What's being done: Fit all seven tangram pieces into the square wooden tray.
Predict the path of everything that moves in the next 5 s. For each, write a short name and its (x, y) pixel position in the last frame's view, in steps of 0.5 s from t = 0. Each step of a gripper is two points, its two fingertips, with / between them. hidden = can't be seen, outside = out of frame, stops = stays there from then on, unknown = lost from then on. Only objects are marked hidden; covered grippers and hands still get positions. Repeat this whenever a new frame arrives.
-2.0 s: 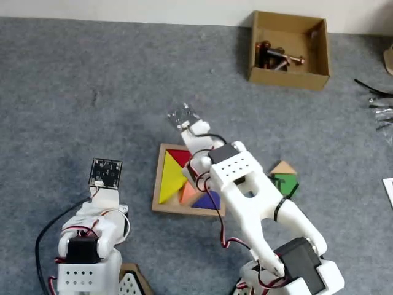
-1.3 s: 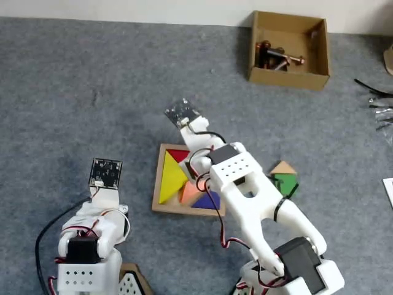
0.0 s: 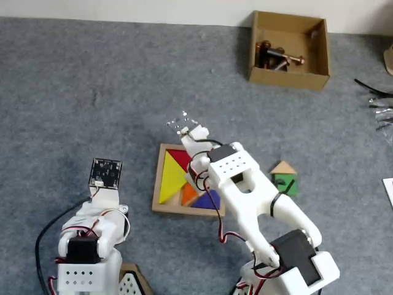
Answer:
orange parallelogram piece: (193, 191) (193, 191) (193, 191) (192, 192) (190, 193) (187, 196) (183, 197) stops
right gripper: (201, 194)/(208, 188) (203, 199)/(210, 193) (208, 191)/(216, 185) (205, 194)/(212, 188) (199, 202)/(207, 195) (195, 207)/(202, 201) (191, 213)/(199, 206) (187, 219)/(195, 213) (189, 216)/(197, 210) (208, 194)/(216, 187) (248, 183)/(260, 179)

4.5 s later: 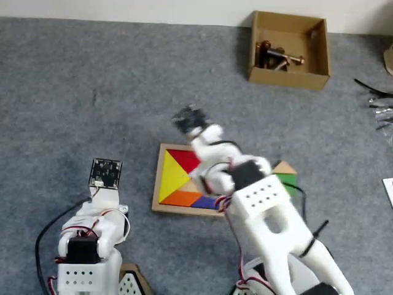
right gripper: (208, 194)/(216, 187) (248, 183)/(260, 179) (272, 176)/(287, 176) (271, 177)/(287, 177) (269, 178)/(286, 178) (266, 179)/(284, 178) (259, 183)/(277, 179) (252, 186)/(269, 179) (247, 192)/(266, 184) (242, 198)/(263, 190) (238, 205)/(261, 195)

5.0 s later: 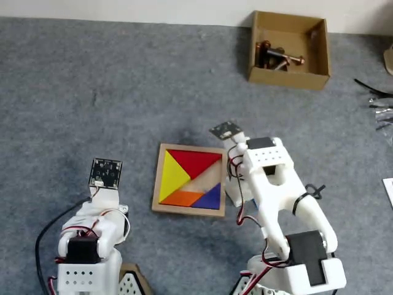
right gripper: (238, 205)/(261, 195) (243, 207)/(263, 196) (248, 208)/(265, 197) (252, 210)/(267, 198) (252, 212)/(265, 201) (252, 213)/(264, 202) (251, 209)/(263, 199) (250, 203)/(262, 193) (248, 190)/(260, 181) (230, 192)/(239, 181) (213, 195)/(218, 181)

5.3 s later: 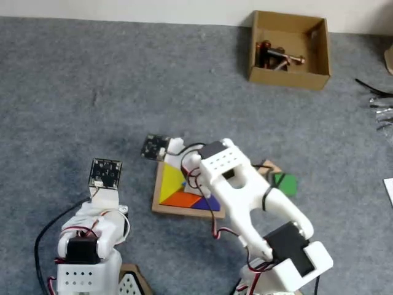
green square piece: (285, 184) (285, 184) (285, 184) (285, 184) (285, 184) (285, 184) (285, 184) (285, 184) (283, 187) (281, 189) (279, 191)
right gripper: (202, 196)/(205, 181) (202, 204)/(204, 190) (201, 207)/(203, 191) (200, 205)/(201, 189) (197, 199)/(200, 184) (213, 180)/(222, 169) (253, 163)/(268, 159) (266, 176)/(285, 173) (272, 180)/(293, 179) (271, 183)/(292, 182) (268, 189)/(289, 187)

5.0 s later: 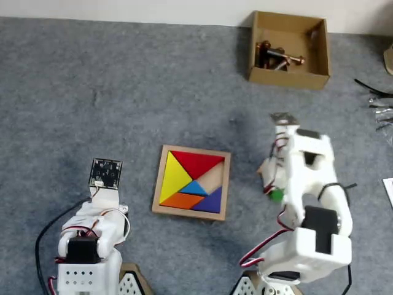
green square piece: (279, 191) (277, 192) (264, 188) (242, 187) (236, 193) (237, 193) stops
right gripper: (268, 189)/(289, 187) (266, 191)/(286, 190) (253, 187)/(273, 183) (226, 181)/(246, 175) (219, 183)/(239, 175) (231, 185)/(250, 178) (229, 191)/(249, 184) (221, 193)/(242, 185) (216, 199)/(238, 189) (218, 201)/(242, 191) (218, 201)/(243, 190)

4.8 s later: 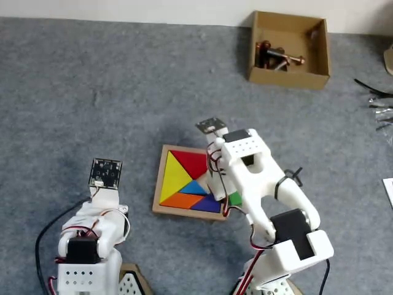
green square piece: (236, 195) (237, 197) (237, 198) (237, 199) (237, 198) (236, 196) (232, 189) (218, 181) (210, 181) (207, 183) (206, 184)
right gripper: (218, 200)/(243, 190) (219, 202)/(242, 191) (219, 202)/(242, 191) (219, 203)/(241, 192) (219, 203)/(241, 192) (218, 200)/(240, 189) (218, 191)/(239, 182) (205, 187)/(225, 176) (197, 188)/(217, 177) (194, 192)/(213, 180) (192, 195)/(211, 181)

